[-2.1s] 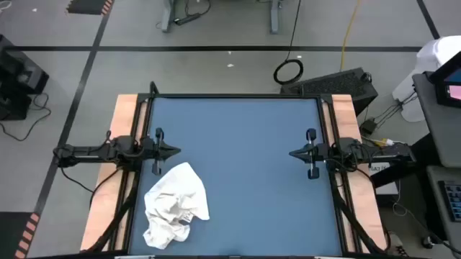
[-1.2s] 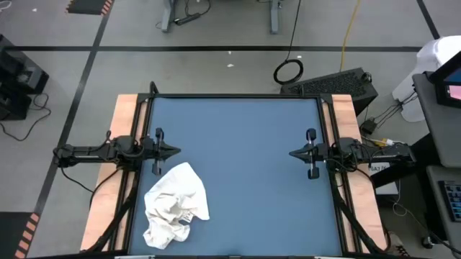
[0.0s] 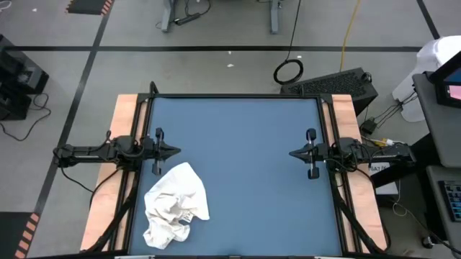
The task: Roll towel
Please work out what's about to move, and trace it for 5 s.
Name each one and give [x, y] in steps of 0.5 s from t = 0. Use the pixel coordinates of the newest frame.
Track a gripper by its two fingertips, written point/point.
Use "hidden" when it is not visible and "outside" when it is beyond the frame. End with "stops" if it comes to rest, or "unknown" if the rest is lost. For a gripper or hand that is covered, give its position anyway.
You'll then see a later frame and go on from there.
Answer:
robot's right gripper: [289, 153]/[289, 153] [289, 153]/[289, 153] [289, 153]/[289, 153] [289, 153]/[289, 153] [289, 153]/[289, 153] [289, 153]/[289, 153] [289, 153]/[289, 153] [289, 151]/[289, 151] [295, 144]/[295, 144] [289, 132]/[289, 132] [272, 139]/[272, 139]

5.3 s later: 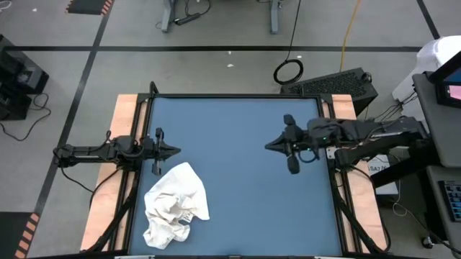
white towel: [175, 204] [175, 204] [175, 204] [175, 204] [175, 204] [175, 204] [176, 205] [179, 203] [183, 200] [187, 198] [187, 197]
robot's left gripper: [181, 151]/[181, 151] [180, 150]/[180, 150] [166, 149]/[165, 150] [168, 145]/[167, 146] [185, 179]/[184, 180] [191, 194]/[189, 203] [192, 199]/[189, 212] [203, 201]/[202, 202] [206, 186]/[206, 187] [187, 155]/[186, 156] [189, 159]/[189, 160]
robot's right gripper: [264, 148]/[264, 148] [255, 158]/[255, 158] [239, 168]/[239, 168] [232, 183]/[232, 183] [222, 186]/[222, 186] [222, 187]/[222, 187] [223, 187]/[223, 187] [225, 188]/[225, 188] [232, 192]/[232, 192] [216, 190]/[217, 183] [213, 181]/[214, 172]

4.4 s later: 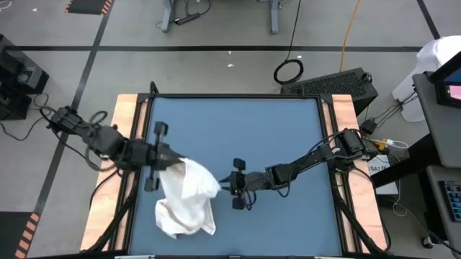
white towel: [187, 198] [187, 197] [190, 192] [192, 190] [194, 191] [194, 191] [195, 191] [195, 191] [196, 189] stops
robot's left gripper: [189, 159]/[188, 160] [189, 157]/[189, 158] [189, 152]/[189, 153] [217, 137]/[217, 137] [222, 154]/[222, 155] [228, 158]/[228, 158] [232, 154]/[231, 154] [231, 152]/[231, 152] [222, 149]/[221, 156] [212, 136]/[213, 148] [208, 161]/[209, 173]
robot's right gripper: [218, 187]/[218, 182] [213, 178]/[215, 167] [228, 192]/[228, 192] [244, 186]/[244, 186] [253, 195]/[255, 189] [237, 180]/[243, 167] [230, 181]/[233, 170] [232, 167]/[234, 163] [236, 160]/[236, 160] [232, 148]/[232, 148] [237, 151]/[237, 151]

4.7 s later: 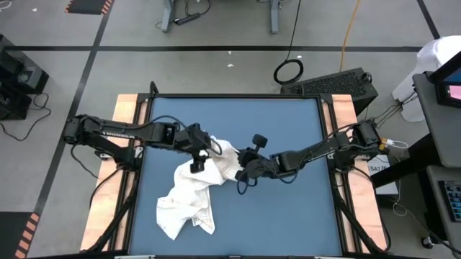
robot's left gripper: [210, 145]/[211, 157] [210, 172]/[211, 184] [210, 170]/[213, 181] [199, 149]/[204, 159] [217, 174]/[219, 186] [223, 171]/[224, 182] [218, 173]/[218, 174] [184, 141]/[185, 144] [202, 157]/[202, 167] [211, 167]/[211, 177] [212, 161]/[212, 167]
robot's right gripper: [236, 150]/[236, 150] [238, 155]/[238, 155] [240, 162]/[240, 162] [246, 174]/[246, 174] [246, 171]/[246, 171] [246, 170]/[246, 170] [247, 179]/[247, 179] [262, 204]/[262, 204] [256, 187]/[256, 187] [260, 172]/[260, 172] [260, 172]/[260, 171]

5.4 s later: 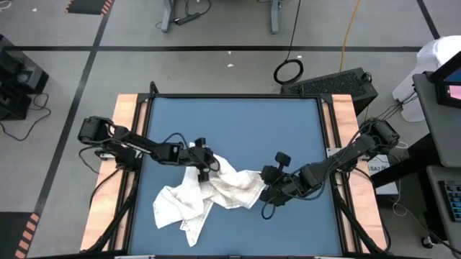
white towel: [203, 191] [204, 194] [207, 193] [208, 191] [208, 191] [209, 194] [210, 194] [210, 194] [210, 192] [217, 182] [237, 150]
robot's left gripper: [218, 160]/[218, 161] [216, 174]/[216, 174] [215, 147]/[215, 147] [221, 142]/[221, 142] [219, 147]/[219, 147] [221, 159]/[221, 159] [223, 162]/[223, 163] [223, 165]/[223, 166] [224, 154]/[224, 154] [232, 147]/[232, 147] [235, 84]/[236, 84]
robot's right gripper: [259, 172]/[259, 172] [263, 181]/[263, 181] [268, 191]/[268, 191] [267, 186]/[267, 186] [268, 185]/[268, 185] [268, 183]/[268, 183] [272, 191]/[272, 190] [272, 186]/[272, 186] [275, 183]/[275, 182] [272, 176]/[272, 176] [285, 111]/[285, 111]

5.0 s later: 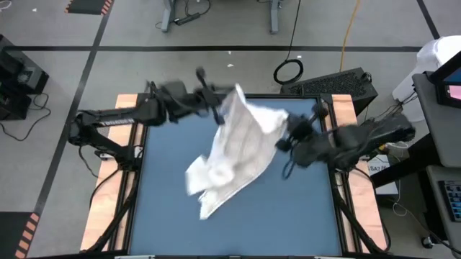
white towel: [237, 150] [266, 76] [243, 101] [246, 80] [244, 93] [242, 115] [240, 136] [233, 159] [233, 175] [235, 183] [232, 181]
robot's left gripper: [235, 84]/[236, 84] [202, 25]/[202, 26] [201, 48]/[201, 48] outside outside [164, 43]/[164, 44] [196, 92]/[195, 92] [196, 163]/[196, 164] [184, 193]/[183, 193] [193, 207]/[193, 208] [197, 196]/[197, 196]
robot's right gripper: [285, 111]/[285, 111] [326, 46]/[326, 46] [307, 75]/[308, 75] [313, 57]/[313, 57] [325, 20]/[325, 20] [307, 68]/[307, 68] [306, 105]/[306, 105] [296, 144]/[296, 144] [290, 186]/[290, 186] [284, 210]/[284, 210] [278, 196]/[278, 196]

